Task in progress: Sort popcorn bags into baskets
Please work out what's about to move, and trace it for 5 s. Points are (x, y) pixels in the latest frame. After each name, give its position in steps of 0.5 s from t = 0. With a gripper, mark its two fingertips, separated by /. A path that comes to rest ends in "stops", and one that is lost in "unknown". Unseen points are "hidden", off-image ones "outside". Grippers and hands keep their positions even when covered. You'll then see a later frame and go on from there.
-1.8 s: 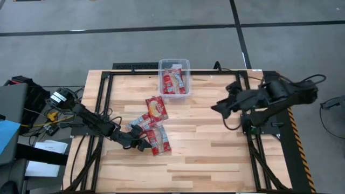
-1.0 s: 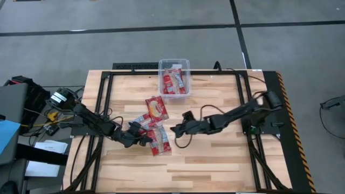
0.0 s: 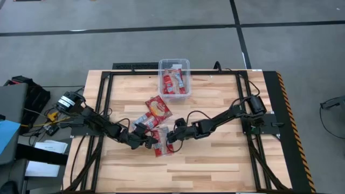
red popcorn bag: (162, 142) (160, 141) (159, 140) (159, 138) (159, 130) (161, 101) (170, 79) (172, 81) stops
robot's left gripper: (152, 137)/(158, 140) (154, 135)/(159, 138) (155, 136)/(160, 139) (158, 140)/(162, 144) (160, 132)/(163, 135) (158, 97)/(160, 97) (160, 77)/(164, 76) (154, 81)/(158, 82) (143, 89)/(149, 93) (138, 101)/(144, 103) (144, 104)/(150, 104)
robot's right gripper: (166, 136)/(173, 134) (160, 139)/(166, 137) (163, 137)/(163, 137) (162, 138)/(162, 138) (164, 128)/(164, 128) (167, 95)/(167, 95) (179, 74)/(179, 74) (179, 74)/(180, 74) (177, 69)/(183, 68) (182, 76)/(187, 73) (180, 87)/(185, 84)

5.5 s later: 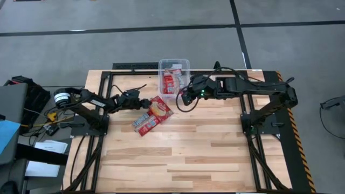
red popcorn bag with yellow picture: (160, 109) (157, 116) (155, 122) (149, 123) (150, 120) (151, 118) (155, 106) (168, 78) (171, 78) (170, 81) (170, 81)
red popcorn bag: (146, 123) (143, 126) (140, 130) stops
robot's left gripper: (147, 106)/(151, 105) (150, 109)/(150, 109) (150, 116)/(150, 116) (147, 118)/(147, 118) (146, 114)/(146, 114) (146, 111)/(146, 111) (144, 101)/(145, 101) (136, 91)/(140, 95) (134, 97)/(139, 101) (130, 107)/(134, 113) (129, 120)/(134, 126)
robot's right gripper: (183, 92)/(187, 89) (184, 100)/(187, 97) (185, 117)/(190, 112) (165, 126)/(171, 118) (157, 121)/(161, 111) (156, 117)/(158, 112) (158, 105)/(158, 105) (173, 72)/(174, 72) (177, 72)/(178, 72) (180, 63)/(185, 62) (187, 70)/(190, 67)

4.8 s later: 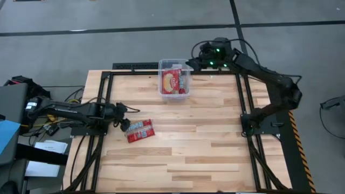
red popcorn bag: (139, 131) (140, 131) (150, 140) (154, 144) (153, 144) (152, 141) (153, 132) (154, 118) (154, 111) (158, 94) (173, 74)
robot's left gripper: (126, 115)/(131, 121) (133, 124)/(137, 130) (141, 135)/(144, 138) (146, 139)/(148, 141) (145, 141)/(148, 146) (147, 142)/(148, 143) (153, 136)/(154, 136) (154, 120)/(154, 120) (154, 114)/(154, 114) (154, 103)/(155, 107) (151, 97)/(153, 102)
robot's right gripper: (185, 63)/(188, 61) (186, 90)/(189, 87) (177, 128)/(179, 124) (165, 153)/(165, 152) (161, 144)/(162, 143) (161, 140)/(161, 140) (168, 141)/(169, 139) (161, 124)/(167, 118) (156, 109)/(159, 105) (158, 89)/(159, 89) (175, 71)/(176, 71)

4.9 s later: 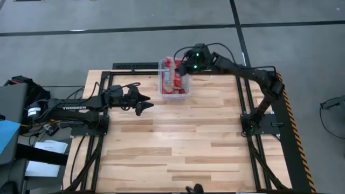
robot's left gripper: (151, 98)/(154, 104) (149, 94)/(153, 98) (148, 90)/(152, 93) (147, 83)/(149, 85) (138, 71)/(141, 79) (151, 86)/(152, 93) (133, 86)/(135, 91) (136, 98)/(137, 103) (121, 92)/(125, 98) (127, 94)/(130, 101) (131, 99)/(134, 105)
robot's right gripper: (174, 71)/(175, 71) (175, 73)/(176, 73) (180, 65)/(184, 64) (195, 50)/(198, 48) (215, 76)/(214, 71) (212, 90)/(209, 86) (235, 88)/(234, 83) (229, 95)/(226, 91) (224, 100)/(221, 97) (225, 104)/(223, 98) (219, 104)/(219, 99)

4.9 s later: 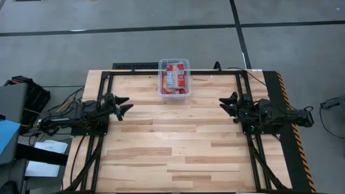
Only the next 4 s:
robot's left gripper: (129, 98)/(132, 104) (135, 103)/(136, 110) stops

